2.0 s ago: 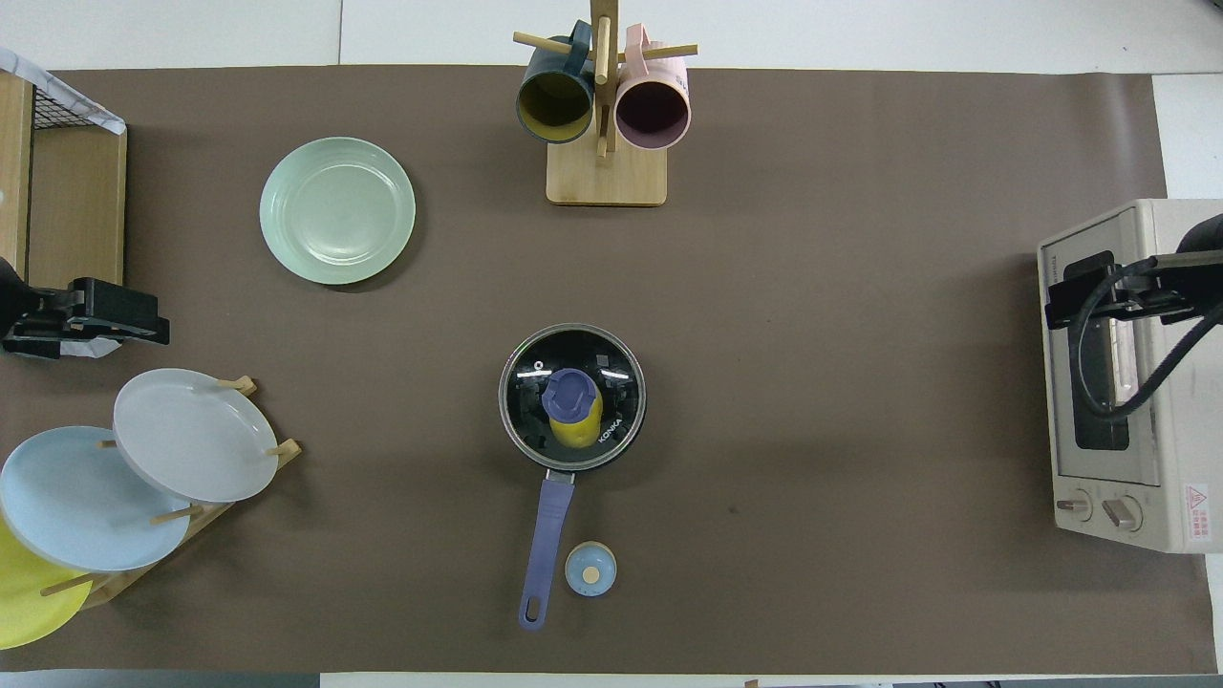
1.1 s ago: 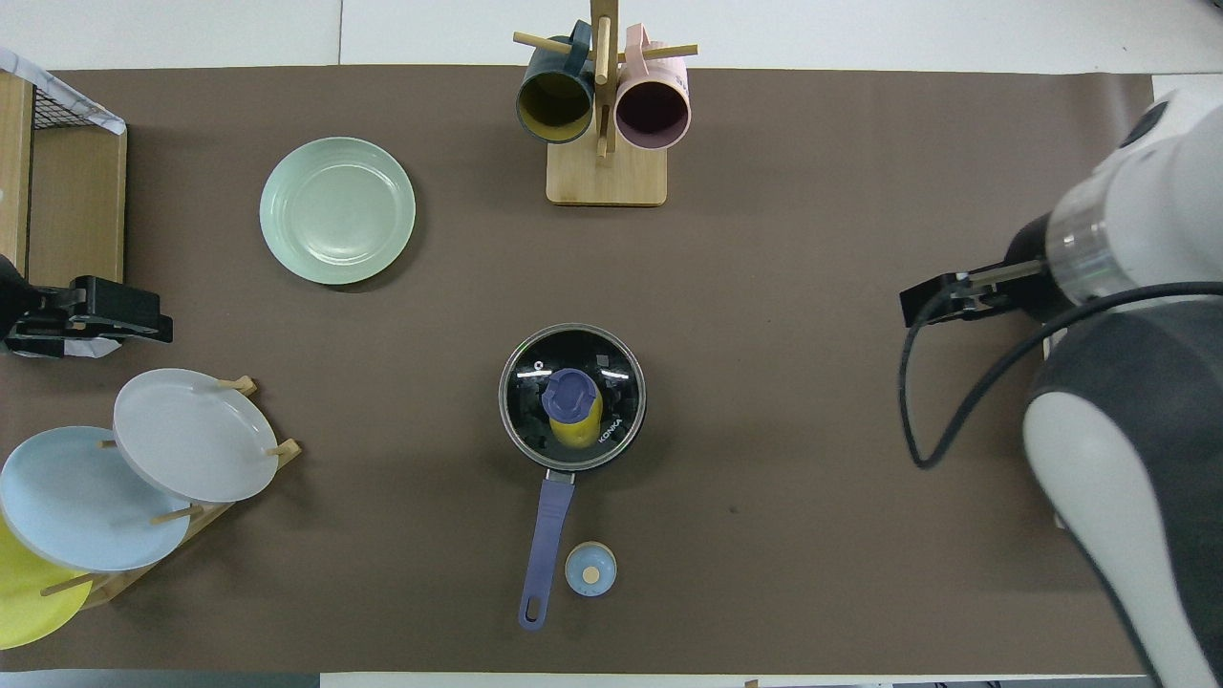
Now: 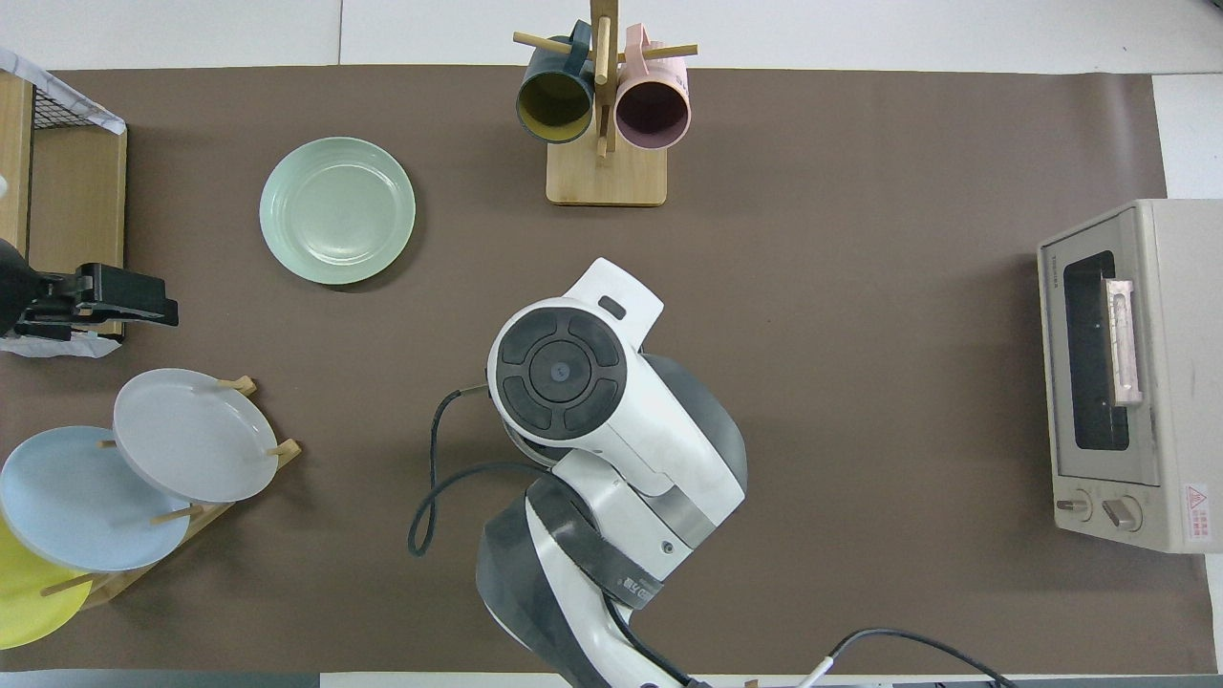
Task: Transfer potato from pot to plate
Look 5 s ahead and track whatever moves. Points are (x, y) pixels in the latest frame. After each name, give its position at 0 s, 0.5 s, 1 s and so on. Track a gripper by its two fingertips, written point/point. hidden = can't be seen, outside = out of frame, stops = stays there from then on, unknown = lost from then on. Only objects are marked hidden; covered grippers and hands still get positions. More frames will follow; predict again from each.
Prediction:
glass lid with blue knob: hidden (571, 396) (571, 396) (572, 395) (580, 385) (657, 329) (851, 280) (893, 319) stops
robot's left gripper: (165, 305)/(64, 320) (168, 300)/(68, 315) (168, 300)/(67, 315) (168, 301)/(68, 315) (177, 302)/(76, 316) (252, 312)/(151, 324) (402, 355)/(306, 373) (564, 387)/(485, 408) (603, 396)/(532, 412) (609, 406)/(539, 420) (615, 410)/(547, 421)
robot's right gripper: (599, 378)/(518, 393) (599, 393)/(524, 410) (594, 386)/(527, 401) (589, 384)/(538, 396) (598, 376)/(545, 389) (759, 269)/(705, 287) (915, 256)/(867, 275) (923, 297)/(878, 313) (953, 279)/(884, 304) (1064, 264)/(970, 287) (1088, 289)/(989, 308)

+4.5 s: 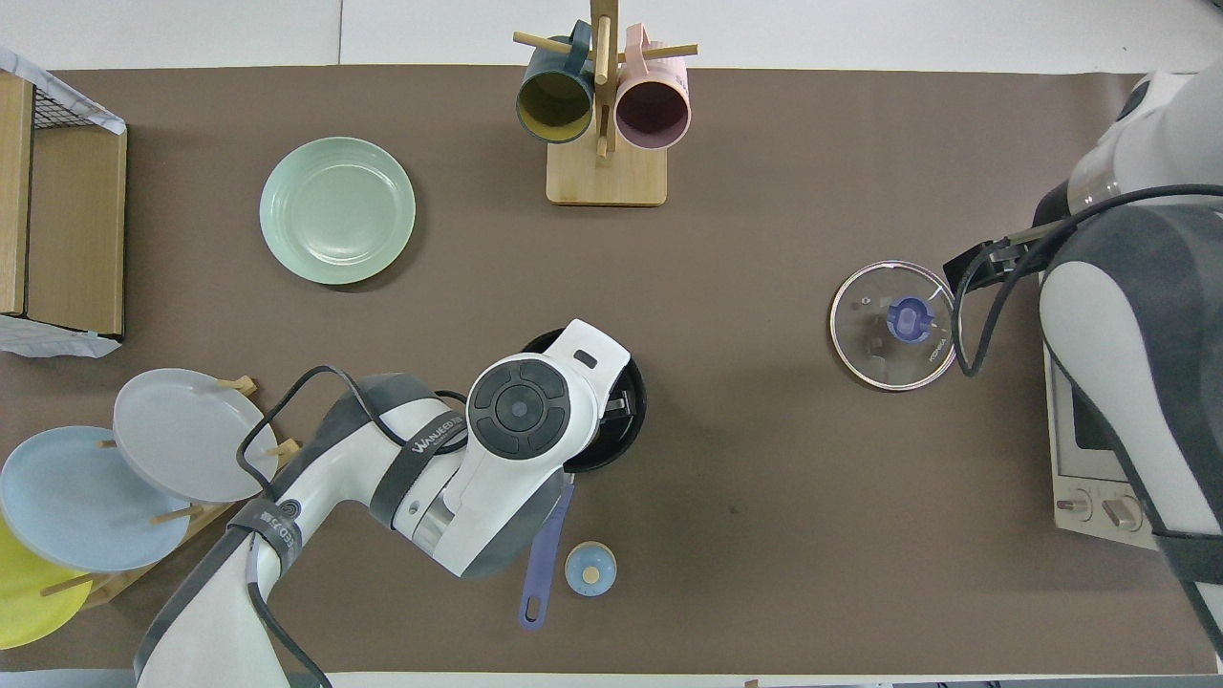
yellow potato: hidden hidden hidden hidden (504, 343) (378, 247) (305, 203) (328, 215) stops
robot's left gripper: (610, 407)/(540, 420) (615, 410)/(547, 421) (603, 410)/(559, 417) (601, 400)/(557, 407) (533, 341)/(482, 352) (328, 214)/(277, 228) (320, 200)/(276, 209) (339, 212)/(298, 219) (332, 191)/(263, 201) (206, 195)/(116, 211) (116, 320)/(6, 335)
robot's right gripper: (1071, 267)/(975, 289) (1088, 292)/(990, 310) (1100, 302)/(1001, 317) (1107, 303)/(1008, 316) (1113, 303)/(1013, 315) (1137, 305)/(1035, 309) (1154, 302)/(1052, 303) stops

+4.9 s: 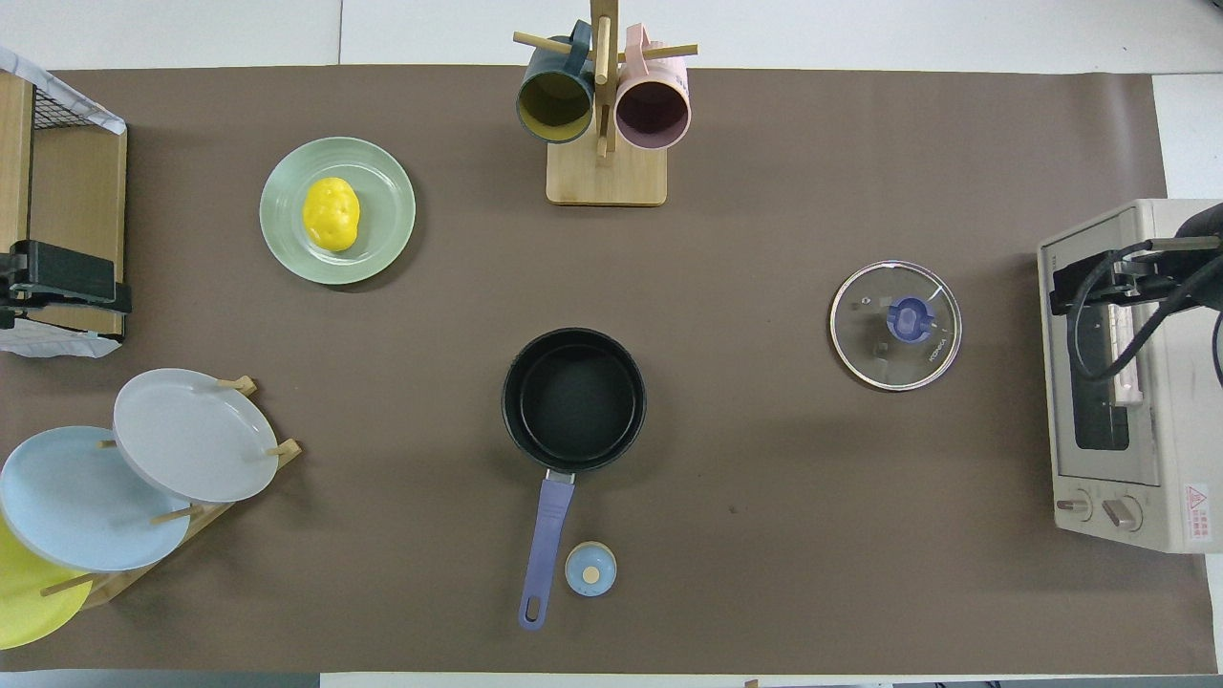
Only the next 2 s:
robot's left gripper: (114, 294)/(4, 310) (159, 350)/(57, 364) (122, 335)/(9, 343) (140, 337)/(31, 345) (139, 328)/(30, 336)

